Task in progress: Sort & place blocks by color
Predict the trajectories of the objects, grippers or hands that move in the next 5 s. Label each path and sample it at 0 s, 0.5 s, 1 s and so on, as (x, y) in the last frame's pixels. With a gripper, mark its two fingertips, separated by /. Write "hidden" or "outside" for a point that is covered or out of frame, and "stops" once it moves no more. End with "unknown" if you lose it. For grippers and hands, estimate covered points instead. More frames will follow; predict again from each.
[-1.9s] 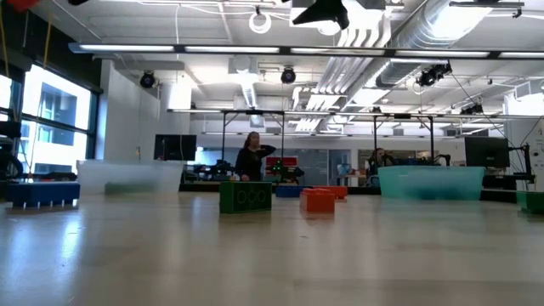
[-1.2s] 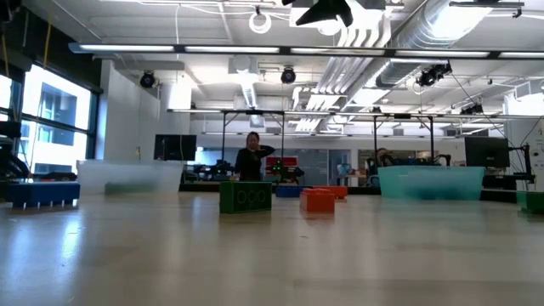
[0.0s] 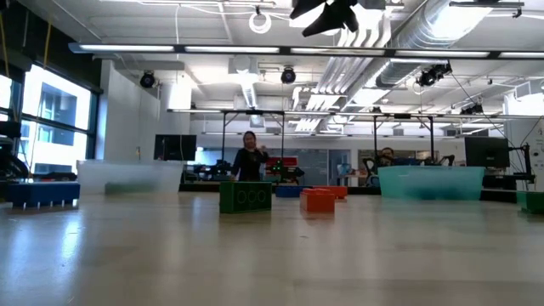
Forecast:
blue block: (292, 191) (292, 191) (292, 191) (292, 191) (292, 191) (292, 191) (292, 191) (292, 192) (293, 190) (294, 181) (294, 154)
robot's left gripper: outside (63, 57)/(28, 23) (155, 59)/(154, 37) (171, 65)/(176, 48) stops
robot's right gripper: (292, 21)/(303, 35) (300, 41)/(309, 48) (306, 56)/(313, 60) (300, 113)/(299, 112) (300, 158)/(293, 154) (289, 154)/(280, 150) (301, 173)/(288, 170) (297, 185)/(285, 181) (301, 197)/(292, 193) (307, 194)/(303, 193) (300, 155)/(300, 156)

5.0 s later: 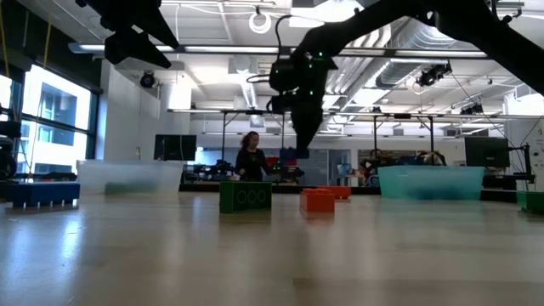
blue block: (294, 154) (320, 128) (352, 120) (383, 134) (401, 154) (411, 167) (414, 179) (416, 189) stops
robot's right gripper: (300, 155)/(300, 156) (326, 128)/(326, 130) (354, 112)/(354, 115) (386, 139)/(391, 140) (409, 160)/(417, 159) (411, 167)/(420, 166) (413, 176)/(423, 175) (408, 176)/(425, 174) (401, 155)/(418, 153) (382, 131)/(401, 134) (370, 117)/(391, 123)

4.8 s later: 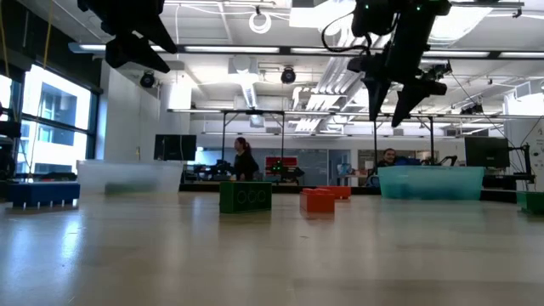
robot's left gripper: (169, 71)/(175, 54) (142, 86)/(152, 66) (127, 92)/(141, 74) (152, 96)/(169, 75) (215, 78)/(232, 46) (235, 32)/outside (229, 88)/(249, 64) (240, 126)/(264, 106) (237, 171)/(263, 159) (229, 201)/(256, 194) (239, 202)/(246, 200)
robot's right gripper: (373, 122)/(392, 127) (370, 114)/(391, 120) (366, 111)/(386, 120) (329, 90)/(343, 103) (330, 95)/(343, 105) stops

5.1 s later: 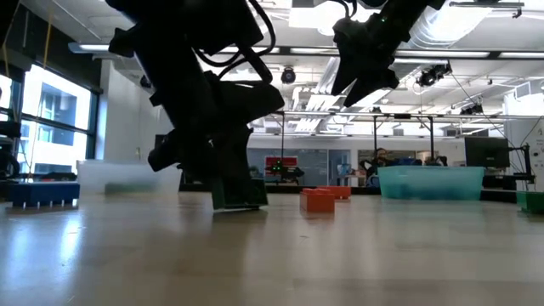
green block: (239, 193) (216, 139) (179, 103) (156, 116) (143, 143) (139, 152) (127, 178) (122, 188) stops
robot's left gripper: (239, 201)/(246, 199) (218, 149)/(224, 147) (180, 108)/(185, 107) (153, 119)/(157, 120) (143, 146)/(147, 146) (138, 156)/(144, 156) (143, 155)/(150, 155) (142, 155)/(153, 155) (145, 151)/(157, 151) (168, 123)/(179, 121) (173, 114)/(185, 111)
robot's right gripper: (333, 97)/(345, 106) (333, 96)/(344, 106) (326, 95)/(338, 104) (324, 97)/(337, 105) (328, 100)/(342, 108) (327, 99)/(341, 108) (327, 99)/(341, 107) (325, 97)/(339, 104) (320, 87)/(333, 97) (322, 82)/(334, 92) (311, 73)/(322, 81)

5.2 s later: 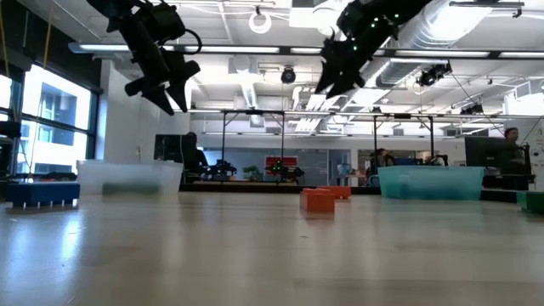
red block: (334, 192) (334, 192) (334, 192) (334, 192) (333, 192) (332, 192) (308, 162) (277, 108) (283, 47) (308, 16) (320, 21)
robot's left gripper: (173, 114)/(185, 111) (173, 114)/(185, 111) (174, 114)/(184, 112) (174, 114)/(184, 112) (174, 114)/(184, 112) (174, 114)/(184, 112) (178, 113)/(187, 111) (186, 111)/(194, 106) (205, 99)/(211, 92) (238, 64)/(242, 54) (253, 37)/(255, 25)
robot's right gripper: (314, 93)/(324, 98) (326, 136)/(328, 140) (338, 163)/(335, 166) (341, 183)/(337, 183) (345, 199)/(342, 197) (344, 198)/(344, 197) (319, 168)/(320, 169) (281, 115)/(283, 117) (288, 57)/(291, 60) (318, 23)/(322, 26) (327, 33)/(330, 35)

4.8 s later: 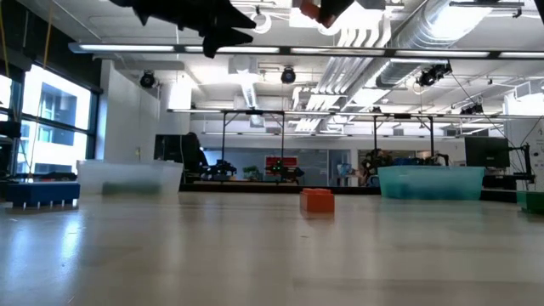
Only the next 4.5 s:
red block: (317, 13) (325, 37) hidden hidden hidden hidden hidden (230, 17) (158, 25) (48, 5)
robot's left gripper: (252, 39)/(254, 27) (254, 35)/(256, 23) (257, 35)/(260, 12) outside outside outside outside (259, 8)/outside (174, 38)/(171, 22) (76, 23)/outside
robot's right gripper: (323, 24)/(326, 26) (329, 47)/(333, 49) (303, 16)/(307, 23) outside/(292, 2) outside outside outside outside/(265, 8) (265, 0)/(269, 21) (268, 8)/(272, 28)

